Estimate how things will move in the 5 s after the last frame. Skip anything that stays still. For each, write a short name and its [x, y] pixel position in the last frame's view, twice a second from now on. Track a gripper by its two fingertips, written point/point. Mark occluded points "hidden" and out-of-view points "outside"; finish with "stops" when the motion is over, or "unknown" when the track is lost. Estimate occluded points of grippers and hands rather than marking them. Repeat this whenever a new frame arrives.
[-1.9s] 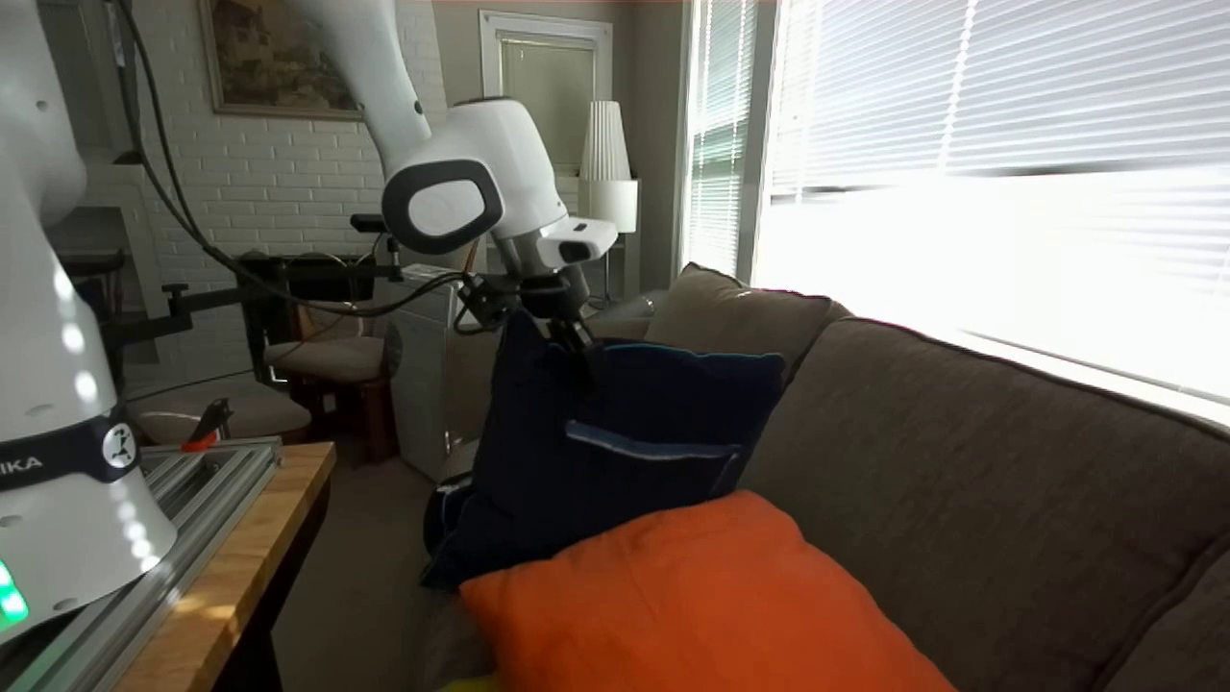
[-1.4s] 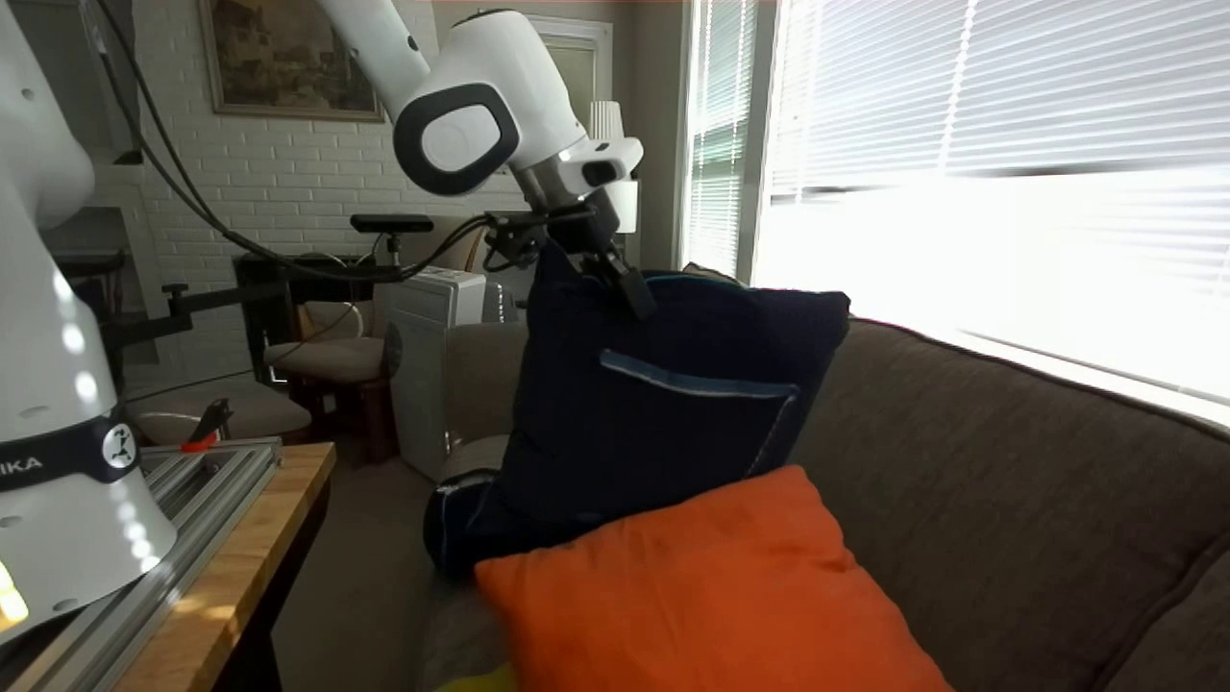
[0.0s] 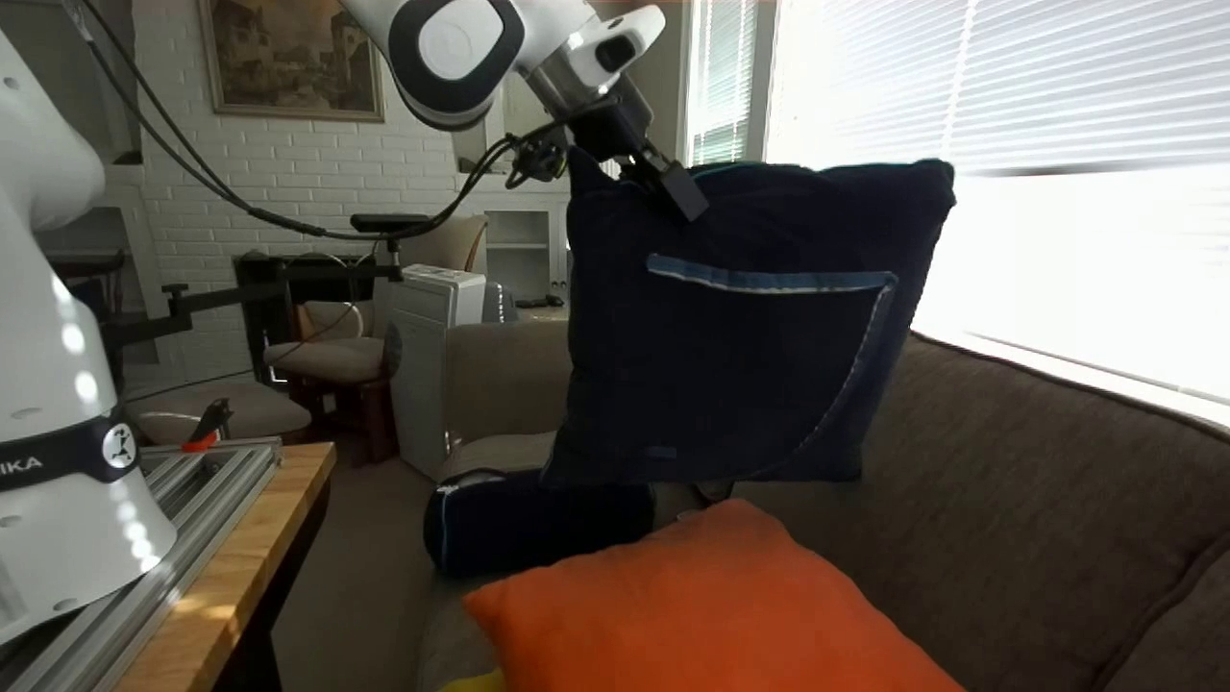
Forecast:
navy square pillow with teal piping: [736, 319] [810, 323] [809, 354] [815, 356] [822, 371] [789, 439] [763, 475] [737, 512] [714, 545] [693, 574] [661, 584]
orange pillow: [705, 623] [705, 623] [705, 623] [705, 623] [707, 626] [712, 632] [721, 638] [730, 643] [733, 650] stops
gripper: [692, 234]/[691, 234] [712, 218]/[711, 218] [693, 239]/[693, 238] [697, 187]/[697, 187] [701, 222]/[701, 221] [706, 273]/[706, 273] [669, 340]/[669, 340] [644, 398]/[644, 397] [608, 478]/[608, 478] [562, 560]/[562, 559] [501, 611]/[526, 586]

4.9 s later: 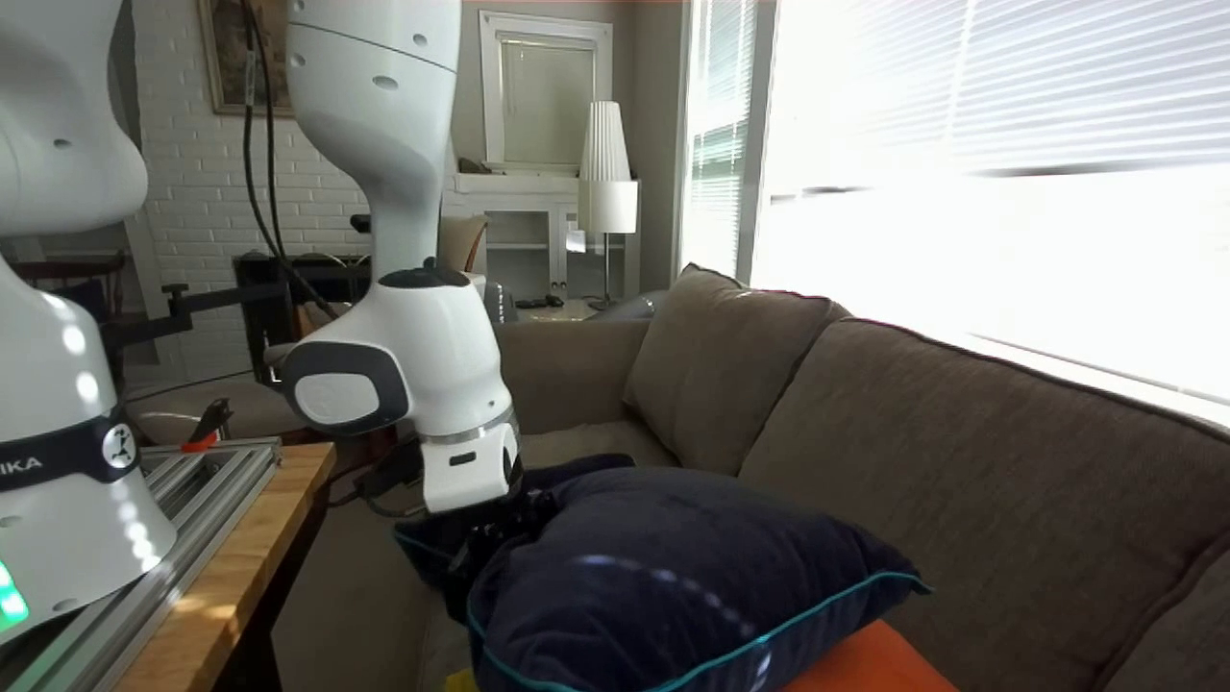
navy square pillow with teal piping: [663, 584] [658, 581] [663, 563] [664, 566] [679, 569] [699, 564] [709, 547] [707, 531] [705, 524] [644, 562] [534, 608]
gripper: [514, 604]/[530, 587] [476, 611]/[528, 568] [485, 564]/[541, 516] [488, 547]/[545, 501] [503, 553]/[567, 505] [536, 526]/[599, 475] [563, 484]/[619, 431] [548, 452]/[598, 401] [545, 425]/[594, 371] [550, 388]/[593, 333] [549, 334]/[571, 286]

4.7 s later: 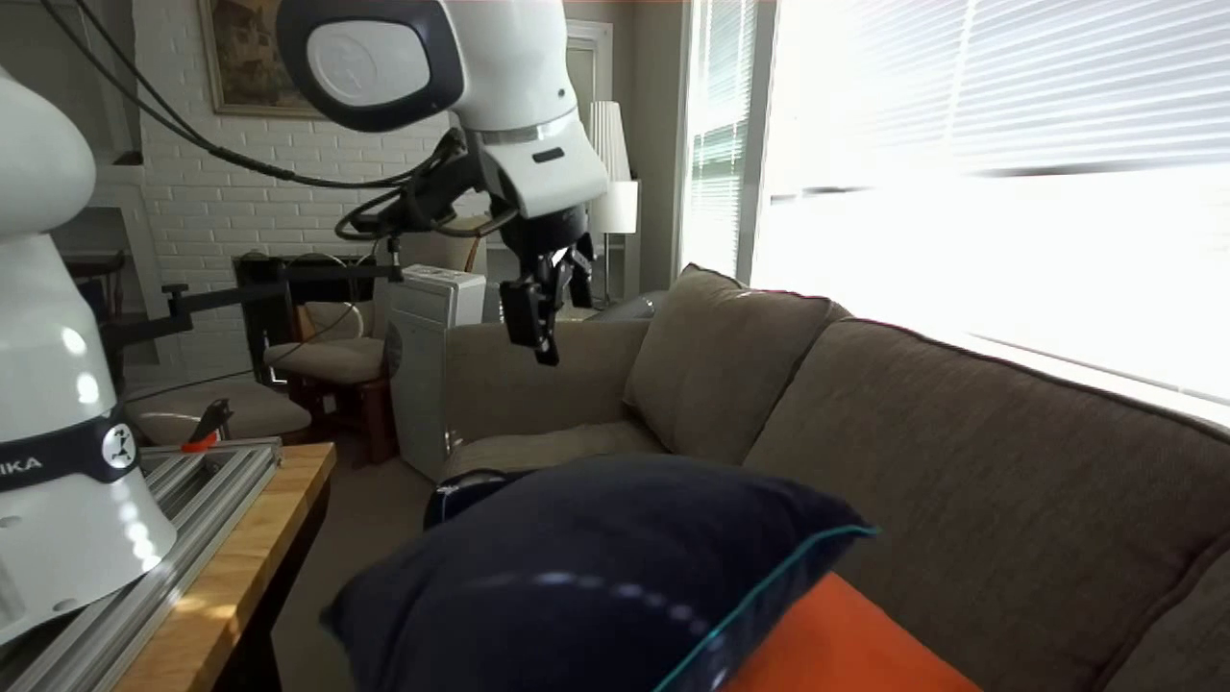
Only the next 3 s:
navy square pillow with teal piping: [596, 592] [480, 622] [364, 651] [317, 663] stops
gripper: [551, 363]/[583, 311] [549, 319]/[567, 272] [546, 306]/[554, 263] [553, 285]/[546, 257] [567, 248]/[550, 233] [570, 230]/[553, 219] [570, 229]/[553, 219]

